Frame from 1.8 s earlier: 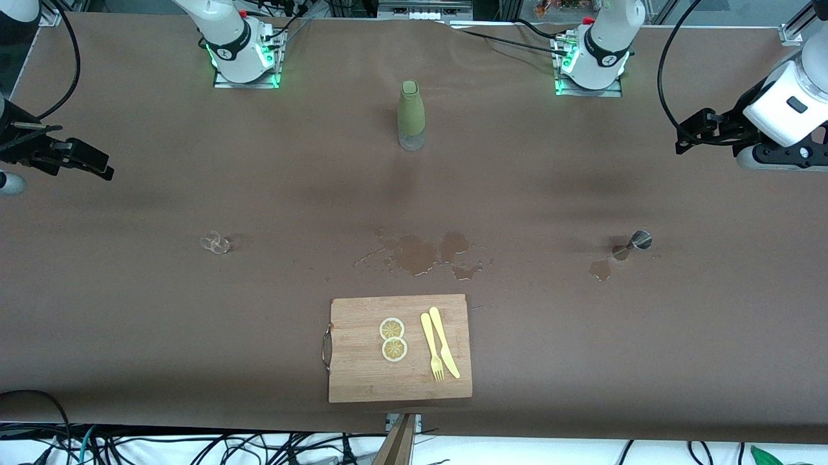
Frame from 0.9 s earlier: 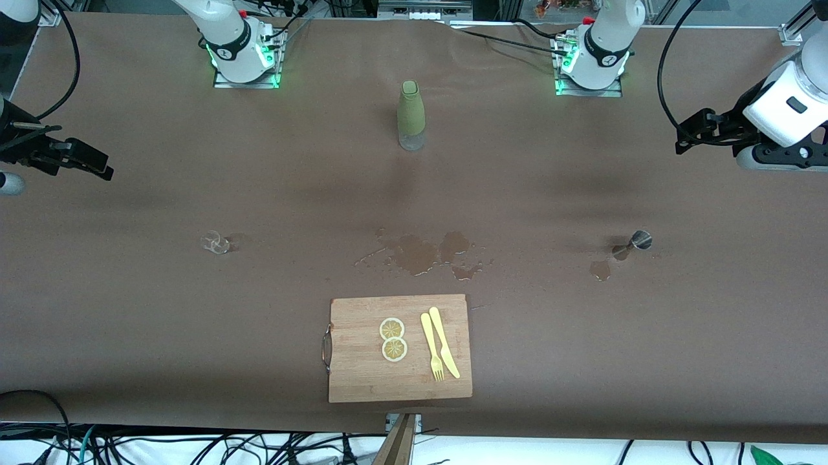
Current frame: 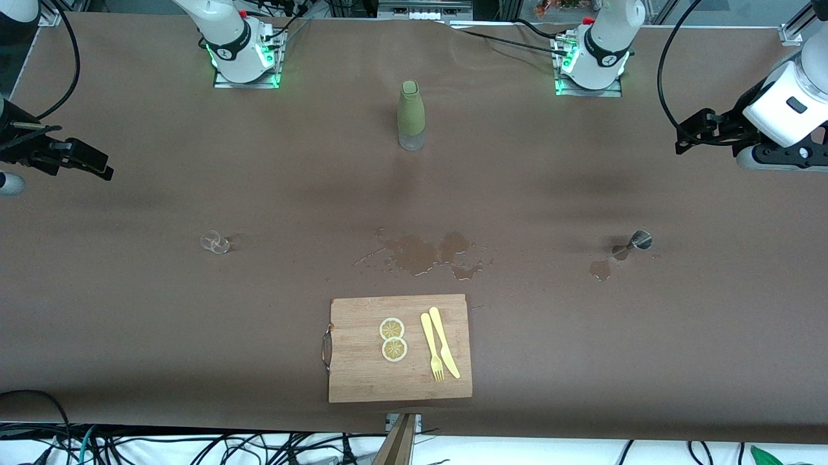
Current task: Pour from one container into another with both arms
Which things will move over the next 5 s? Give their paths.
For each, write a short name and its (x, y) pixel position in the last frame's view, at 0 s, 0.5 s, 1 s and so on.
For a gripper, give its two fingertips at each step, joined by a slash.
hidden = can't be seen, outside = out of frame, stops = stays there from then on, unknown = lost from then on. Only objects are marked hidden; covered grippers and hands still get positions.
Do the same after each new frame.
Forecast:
robot's left gripper: (679, 149)/(731, 151) (678, 149)/(731, 151) (678, 149)/(730, 151) (679, 149)/(731, 151) (675, 152)/(726, 153) (668, 152)/(720, 153) (664, 156)/(714, 157) (663, 172)/(712, 174) (708, 196)/(750, 211) (722, 220)/(746, 249) (678, 220)/(687, 255)
robot's right gripper: (58, 171)/(108, 176) (58, 171)/(108, 176) (58, 171)/(108, 175) (59, 170)/(109, 175) (74, 184)/(123, 171) (107, 213)/(137, 182) (143, 245)/(155, 209) (179, 258)/(182, 223) (199, 261)/(200, 228) (213, 262)/(213, 229) (221, 265)/(221, 232)

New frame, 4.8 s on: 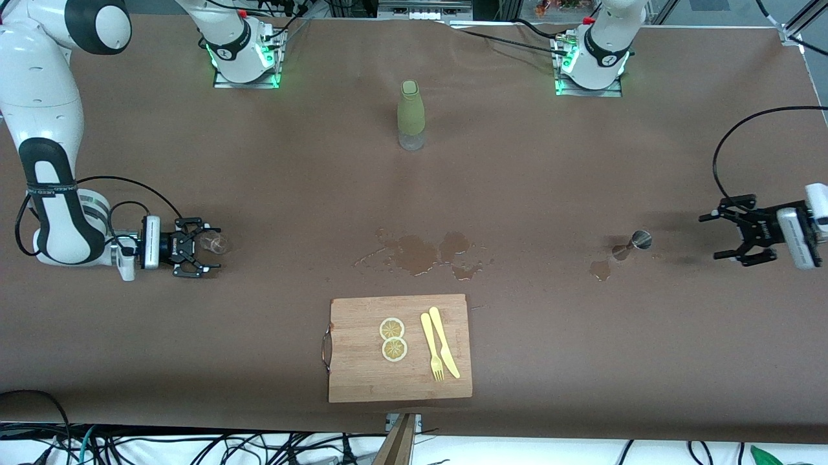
small clear glass cup: (216, 243) (216, 243) (217, 250) (227, 249) (244, 247) (265, 242) (288, 245) (320, 248) (353, 251) (381, 245) (391, 232)
metal jigger: (633, 244) (633, 244) (633, 244) (633, 244) (633, 244) (620, 247) (593, 248) (541, 244) (485, 240) (446, 235) (435, 238)
robot's left gripper: (701, 221)/(714, 255) (655, 225)/(662, 260) (631, 233)/(639, 267) (620, 233)/(627, 266) (607, 239)/(611, 258) (602, 252)/(603, 256) (573, 253)/(573, 256) (514, 251)/(514, 255) (463, 243)/(463, 246) (432, 237)/(432, 240) (422, 240)/(422, 243)
robot's right gripper: (219, 264)/(219, 231) (219, 267)/(220, 235) (222, 262)/(223, 242) (229, 259)/(229, 241) (251, 255)/(250, 238) (274, 249)/(271, 231) (296, 249)/(293, 232) (323, 258)/(323, 240) (359, 258)/(362, 241) (386, 249)/(391, 233) (397, 236)/(404, 222)

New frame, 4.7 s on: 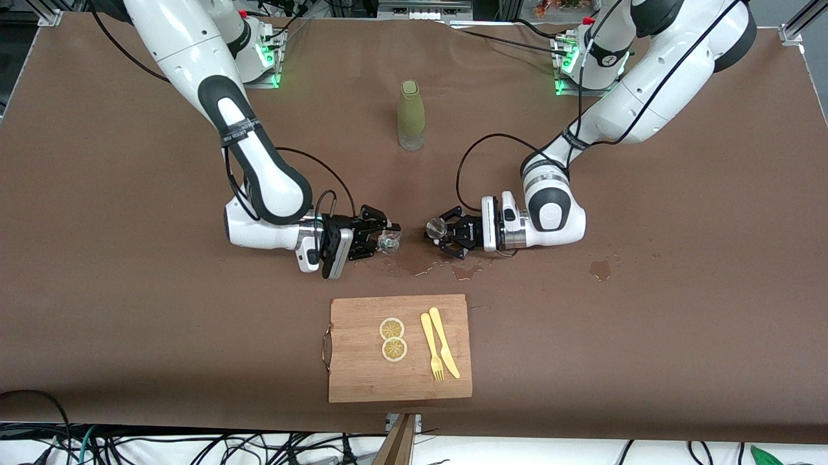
small clear glass cup: (388, 240) (393, 225) (399, 213) (405, 210) (411, 209) (412, 211) (413, 214) (413, 217) (411, 220) (407, 220) (402, 221)
metal jigger: (436, 232) (434, 242) (430, 250) (423, 250) (414, 246) stops
robot's left gripper: (424, 235)/(424, 238) (420, 245)/(420, 248) (419, 256)/(420, 259) (409, 254)/(410, 257) (403, 251)/(403, 254) (395, 247)/(395, 250) stops
robot's right gripper: (392, 244)/(399, 229) (397, 231)/(405, 217) (403, 211)/(411, 199) (407, 210)/(417, 199) (414, 207)/(424, 197) (416, 206)/(427, 197) (417, 209)/(427, 202) (416, 211)/(426, 204) (415, 212)/(425, 206) (414, 214)/(425, 208) (401, 217)/(413, 208)

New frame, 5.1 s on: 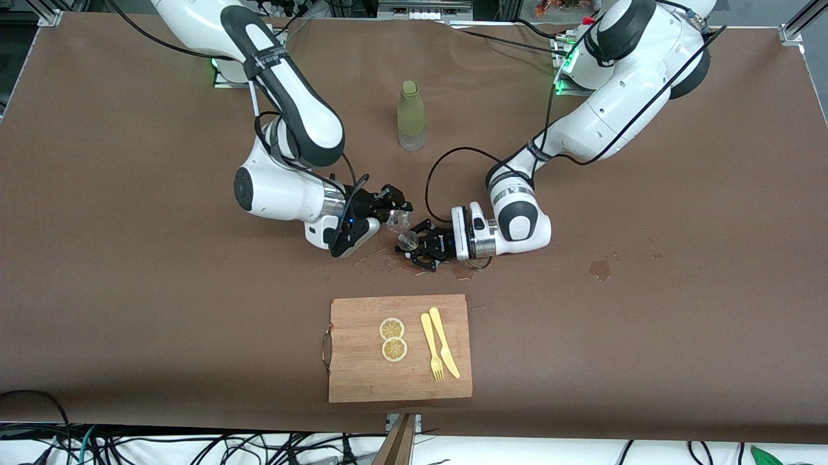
small clear glass cup: (400, 221) (350, 231) (302, 240) (256, 248) (226, 253) (222, 253) (219, 253) (214, 252) (207, 248) stops
metal jigger: (409, 244) (442, 268) (503, 273) (584, 266) (636, 259) (642, 253) stops
robot's left gripper: (395, 250)/(395, 253) (414, 271)/(415, 274) (481, 291)/(482, 294) (577, 274)/(577, 278) (632, 262)/(633, 265) (633, 258)/(634, 261) (626, 255)/(627, 258) (623, 253)/(624, 256) (622, 249)/(626, 260) (626, 237)/(636, 270) (650, 233)/(660, 266)
robot's right gripper: (396, 219)/(409, 208) (355, 230)/(368, 218) (288, 240)/(298, 225) (240, 254)/(248, 238) (215, 263)/(223, 247) (214, 261)/(221, 245) (213, 261)/(220, 245) (210, 261)/(217, 245) (201, 265)/(213, 235) (189, 260)/(200, 229) (180, 256)/(192, 224)

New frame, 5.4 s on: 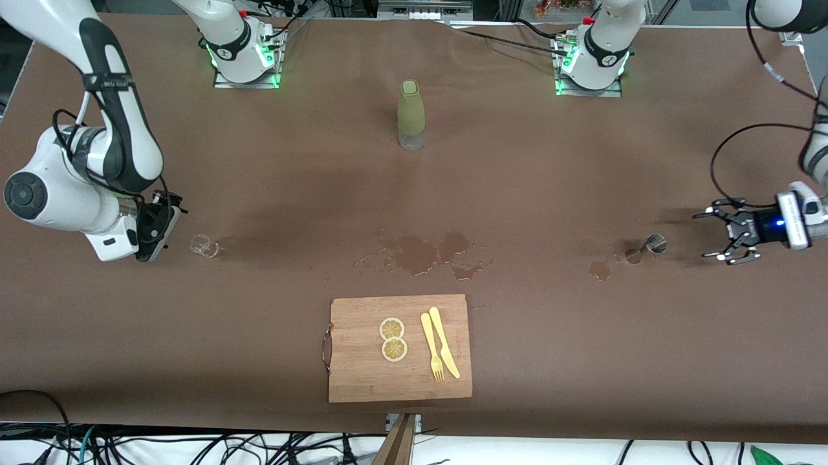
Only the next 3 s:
robot's left gripper: (692, 220)/(701, 255) (742, 201)/(753, 240) (754, 200)/(777, 234) (724, 195)/(765, 211) (723, 167)/(777, 168) (721, 141)/(776, 143) (720, 141)/(774, 143)
robot's right gripper: (164, 245)/(182, 213) (168, 223)/(197, 195) (158, 194)/(201, 182) (93, 165)/(145, 167) (60, 135)/(115, 141) (55, 138)/(105, 144) (53, 142)/(104, 149)

